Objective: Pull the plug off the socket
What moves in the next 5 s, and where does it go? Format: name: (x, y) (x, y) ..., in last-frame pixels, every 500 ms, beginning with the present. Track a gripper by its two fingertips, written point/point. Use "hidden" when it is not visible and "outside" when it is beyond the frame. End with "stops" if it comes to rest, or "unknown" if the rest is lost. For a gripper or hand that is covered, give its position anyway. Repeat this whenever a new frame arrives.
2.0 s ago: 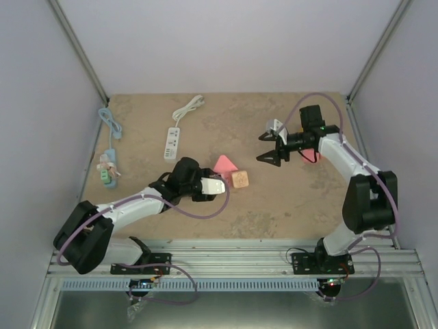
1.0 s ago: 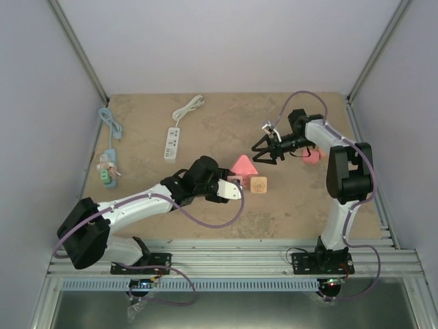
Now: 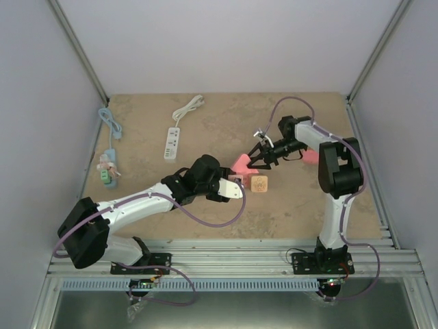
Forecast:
pink triangular socket: (244, 170) (244, 170) (244, 170) (252, 163) (253, 162) (253, 160) (253, 160) stops
tan cube plug: (259, 184) (259, 185) (258, 186) (266, 180) (268, 178) (267, 177) (266, 177) stops
robot's left gripper: (235, 174)/(234, 191) (235, 174)/(234, 191) (237, 167)/(236, 194) (239, 173)/(235, 201) (228, 134)/(235, 161) (238, 144)/(243, 165) (242, 146)/(246, 163) (245, 149)/(249, 163) (249, 153)/(252, 164) stops
robot's right gripper: (248, 166)/(246, 159) (248, 164)/(247, 161) (248, 164)/(247, 161) (256, 157)/(255, 154) (260, 156)/(259, 151) (258, 156)/(258, 150) stops

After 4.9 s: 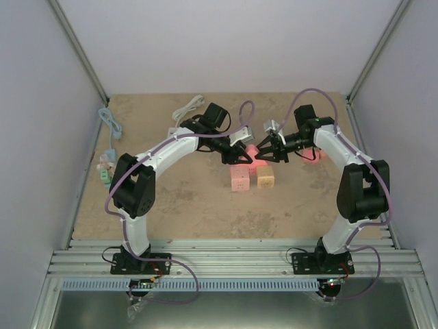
pink triangular socket: (251, 160) (238, 152) (221, 146) (214, 156) (215, 161) (220, 162) (227, 167) (230, 167) stops
tan cube plug: (265, 177) (254, 166) (237, 158) (230, 169) (231, 172) (236, 172) (241, 176) (245, 175) (248, 169) stops
pink cube plug: (240, 178) (230, 171) (215, 164) (207, 173) (208, 176) (213, 176) (218, 179) (223, 179) (228, 175) stops
robot's left gripper: (250, 157)/(251, 162) (237, 149)/(239, 154) (218, 142)/(221, 146) (211, 156)/(213, 159) (212, 160)/(214, 161) (221, 156)/(222, 157) (227, 165)/(227, 165) (225, 169)/(228, 168) (228, 162)/(230, 162) stops
robot's right gripper: (256, 156)/(255, 150) (263, 154)/(267, 134) (270, 169)/(276, 142) (269, 172)/(274, 144) (266, 174)/(270, 146) (263, 176)/(263, 148) (254, 179)/(252, 153) (253, 181)/(251, 155) (252, 185)/(249, 161) (253, 181)/(249, 159) (249, 177)/(244, 159)

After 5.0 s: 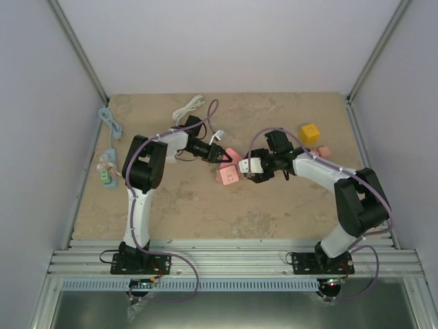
robot's right gripper: (248, 177)/(244, 160) (248, 177)/(244, 163) (251, 180)/(247, 165) (253, 180)/(249, 165) (250, 179)/(246, 164) (252, 181)/(249, 166) stops

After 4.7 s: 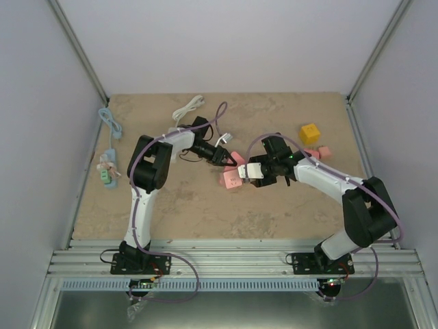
tan cube plug: hidden hidden (253, 174) hidden hidden (256, 175) (256, 173) (259, 166) (266, 154) (274, 144) (282, 141)
robot's right gripper: (252, 181)/(248, 166) (254, 181)/(251, 166) (255, 182)/(251, 167) (254, 182)/(250, 167) (254, 182)/(250, 167) (256, 182)/(253, 167) (258, 181)/(255, 166) (255, 172)/(253, 156) (265, 155)/(268, 139) (270, 151)/(277, 139) (278, 147)/(286, 137)

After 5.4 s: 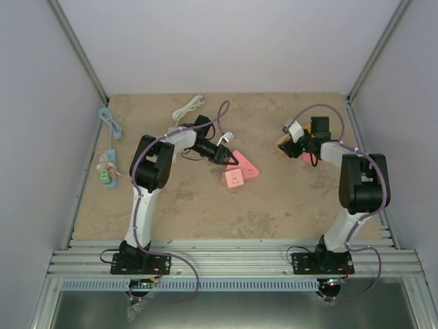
tan cube plug: (285, 141) (288, 145) (292, 152) (295, 152) hidden hidden hidden (295, 151) stops
robot's right gripper: (280, 146)/(289, 137) (281, 145)/(292, 135) (281, 145)/(293, 134) (276, 144)/(290, 126) (255, 168)/(257, 142) (239, 192)/(233, 167) (234, 192)/(228, 170) (233, 186)/(229, 170) stops

